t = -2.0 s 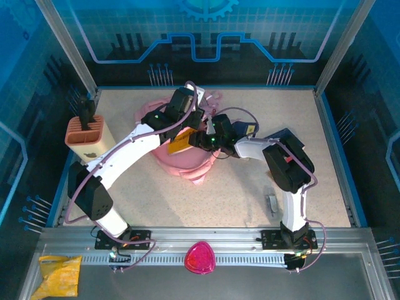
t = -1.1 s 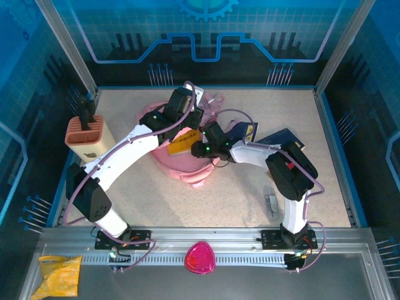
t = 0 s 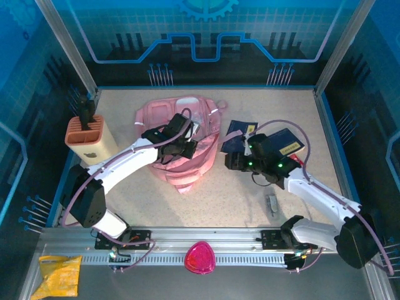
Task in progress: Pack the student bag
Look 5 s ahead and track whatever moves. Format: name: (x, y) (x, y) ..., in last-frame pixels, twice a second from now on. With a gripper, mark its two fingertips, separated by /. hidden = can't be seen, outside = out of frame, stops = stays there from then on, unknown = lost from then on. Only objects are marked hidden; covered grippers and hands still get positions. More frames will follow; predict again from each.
navy book with yellow label: (239, 138) (241, 139) (239, 139) (239, 140) (234, 153) (229, 163) (225, 167) (227, 167) stops
robot's left gripper: (191, 148)/(192, 148) (215, 145)/(223, 146) (230, 139)/(239, 138) (227, 132)/(238, 131) (224, 147)/(232, 147) (212, 165)/(221, 165) (208, 170)/(218, 169) stops
robot's right gripper: (227, 159)/(240, 160) (251, 158)/(264, 163) (250, 158)/(259, 162) (246, 147)/(255, 152) (246, 150)/(253, 153) (243, 176)/(249, 178) (240, 167)/(249, 169) (234, 169)/(243, 171) (232, 165)/(240, 167) (233, 167)/(238, 168) (235, 167)/(236, 167)

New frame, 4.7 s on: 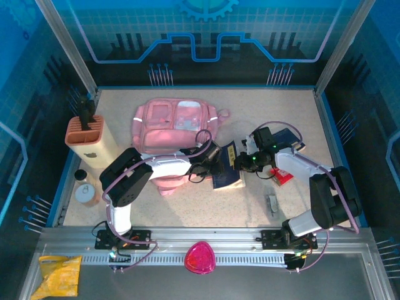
navy book with yellow label: (227, 166) (229, 164) (230, 163) (229, 166) (228, 164) (230, 159) (236, 143) (235, 140) (235, 142) (241, 149) (242, 151)
robot's left gripper: (210, 171)/(219, 169) (205, 172)/(215, 169) (212, 171)/(222, 162) (217, 167)/(223, 160) (222, 165)/(224, 164) (223, 158)/(224, 157) (229, 143)/(230, 142) (227, 141)/(228, 140) (215, 147)/(222, 144) (185, 155)/(197, 160) (178, 159)/(187, 163)
robot's right gripper: (234, 167)/(237, 168) (236, 165)/(237, 165) (239, 162)/(239, 162) (239, 166)/(239, 166) (239, 168)/(240, 168) (242, 163)/(249, 172) (236, 151)/(242, 162) (238, 149)/(240, 153) (242, 152)/(242, 153) (246, 160)/(247, 161) (247, 162)/(248, 163)

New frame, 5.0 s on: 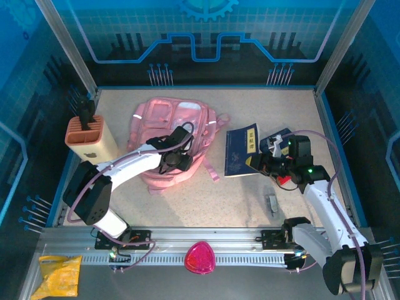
pink backpack: (171, 141) (174, 142) (178, 143) (181, 142) (182, 142) (182, 142) (182, 142) (182, 142) (181, 143) stops
navy book with yellow label: (242, 151) (232, 154) (222, 157) (202, 155) (186, 138) (184, 142) (184, 142) (183, 138) (182, 134) hidden hidden
robot's left gripper: (178, 159)/(187, 163) (185, 165)/(185, 165) (196, 132)/(197, 132) (201, 124)/(201, 124) (202, 122)/(202, 122) (202, 122)/(203, 122) (202, 122)/(202, 122) (202, 122)/(202, 122) (199, 126)/(199, 126) (196, 147)/(200, 147) (213, 154)/(227, 154)
robot's right gripper: (247, 162)/(248, 163) (247, 162)/(248, 163) (237, 166)/(238, 167) (205, 163)/(206, 164) (191, 146)/(195, 148) (194, 156)/(198, 156) (191, 164)/(194, 164) (190, 160)/(193, 160) (197, 158)/(202, 157) (233, 152)/(245, 154) (264, 143)/(280, 152)

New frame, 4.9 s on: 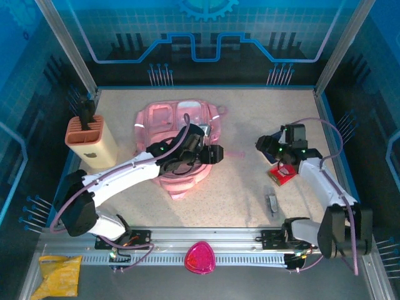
navy book with yellow label: (279, 146) (279, 146) (279, 146) (275, 144) (263, 142) (259, 151) (254, 160) (251, 166) (252, 166) (250, 167) (247, 168)
robot's left gripper: (208, 153)/(221, 153) (222, 161)/(241, 160) (232, 154)/(252, 153) (231, 156)/(251, 155) (223, 156)/(243, 155) (211, 151)/(231, 149) (208, 153)/(228, 151) (211, 161)/(229, 157) (231, 169)/(243, 165) (234, 172)/(243, 169) (228, 173)/(234, 171)
robot's right gripper: (260, 144)/(275, 152) (279, 137)/(295, 149) (284, 134)/(300, 147) (278, 135)/(294, 146) (261, 133)/(280, 136) (245, 136)/(262, 136) (242, 153)/(254, 152) (238, 163)/(252, 163) (258, 159)/(270, 164) (254, 165)/(268, 169) (248, 174)/(262, 178)

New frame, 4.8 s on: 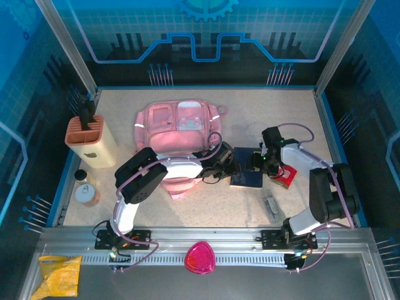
navy book with yellow label: (247, 167) (246, 170) (244, 166) (242, 163) (242, 160) (242, 157) (237, 163) (235, 165) (230, 164) (207, 165) (189, 155)
robot's left gripper: (230, 173)/(237, 170) (229, 173)/(233, 171) (227, 173)/(232, 171) (227, 173)/(232, 171) (222, 170)/(231, 169) (201, 149)/(214, 152) (192, 164)/(202, 171) (195, 167)/(196, 167) (204, 144)/(205, 144) (207, 132)/(208, 132) (206, 128)/(207, 128)
robot's right gripper: (249, 169)/(262, 172) (248, 176)/(261, 180) (247, 169)/(258, 173) (248, 168)/(252, 171) (251, 166)/(252, 166) (251, 164)/(252, 164) (244, 172)/(245, 172) (244, 172)/(245, 173) (242, 169)/(243, 170) (215, 172)/(216, 172) (198, 157)/(200, 158)

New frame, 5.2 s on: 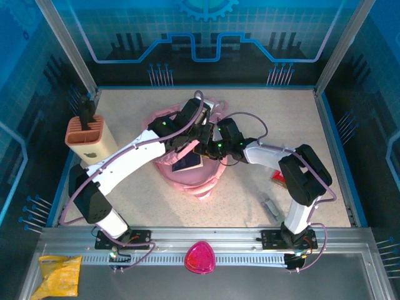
pink backpack: (186, 145) (186, 145) (186, 146) (186, 146) (186, 146) (186, 145) (187, 144) (187, 142) (195, 137) (198, 134) (198, 134)
robot's left gripper: (206, 127)/(206, 127) (205, 127)/(205, 127) (204, 128)/(205, 128) (204, 128)/(205, 128) (206, 133)/(206, 133) (198, 156)/(210, 158) (156, 161)/(172, 156) (162, 167)/(171, 162) (198, 168)/(208, 164) (164, 163)/(176, 155) (169, 164)/(174, 159)
robot's right gripper: (194, 151)/(199, 153) (200, 165)/(211, 166) (194, 180)/(197, 180) (197, 153)/(199, 153) (206, 163)/(212, 162) (223, 170)/(235, 169) (204, 186)/(217, 184) (195, 182)/(209, 181) (222, 154)/(236, 156) (220, 170)/(234, 171) (208, 179)/(224, 179)

